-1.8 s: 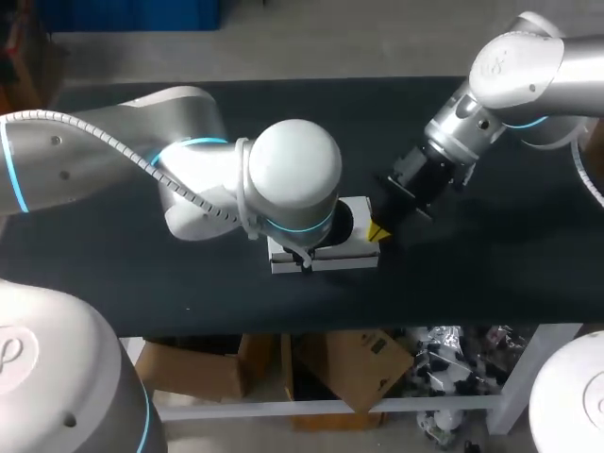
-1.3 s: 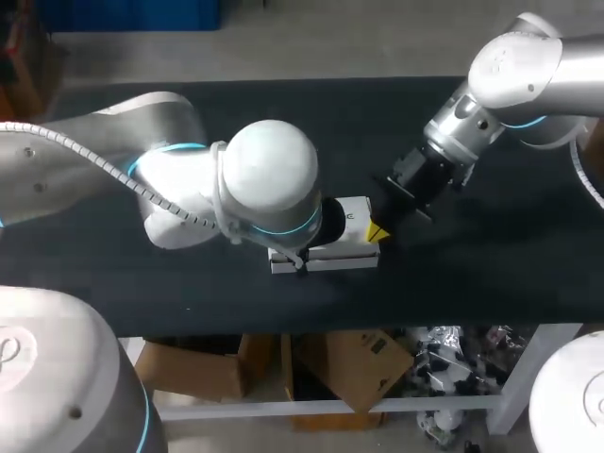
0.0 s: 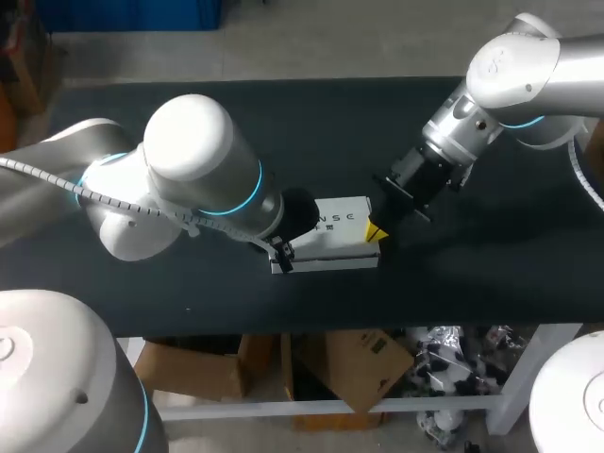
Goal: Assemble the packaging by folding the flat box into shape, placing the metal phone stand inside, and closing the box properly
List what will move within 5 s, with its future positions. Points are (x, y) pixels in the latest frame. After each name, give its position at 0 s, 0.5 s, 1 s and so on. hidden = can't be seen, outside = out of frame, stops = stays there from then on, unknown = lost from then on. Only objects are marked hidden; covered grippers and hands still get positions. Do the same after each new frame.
robot's left gripper: (286, 247) (284, 252) (285, 245) (282, 249) (285, 241) (283, 246) (286, 261) (295, 265) (300, 270) (314, 291) (323, 293)
robot's right gripper: (374, 238) (374, 246) (373, 237) (375, 244) (374, 230) (394, 196) (431, 172) (452, 174) (461, 177) (482, 183) (490, 185)

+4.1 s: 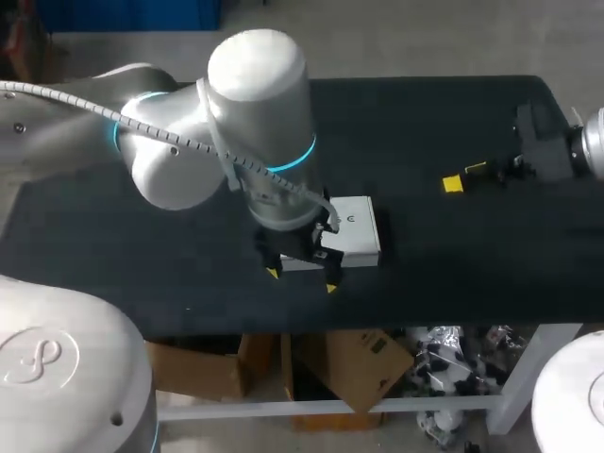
white cardboard box: (323, 233) (323, 233) (323, 233) (323, 233) (322, 230) (318, 217) (314, 197) (310, 177) (309, 157) (307, 138) (303, 123)
robot's left gripper: (302, 274) (316, 293) (325, 292) (329, 282) (324, 266) (318, 251) (311, 228) (305, 202) (306, 180) (304, 158) (298, 141)
robot's right gripper: (464, 178) (485, 184) (491, 184) stops

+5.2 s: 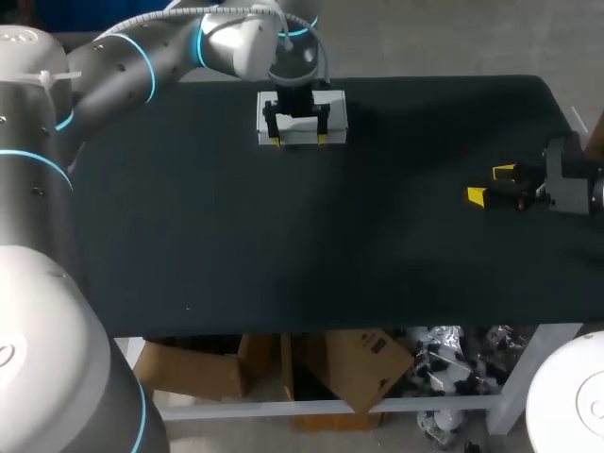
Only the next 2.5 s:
robot's left gripper: (297, 137) (301, 134) (292, 137) (264, 146) (260, 154) (254, 154)

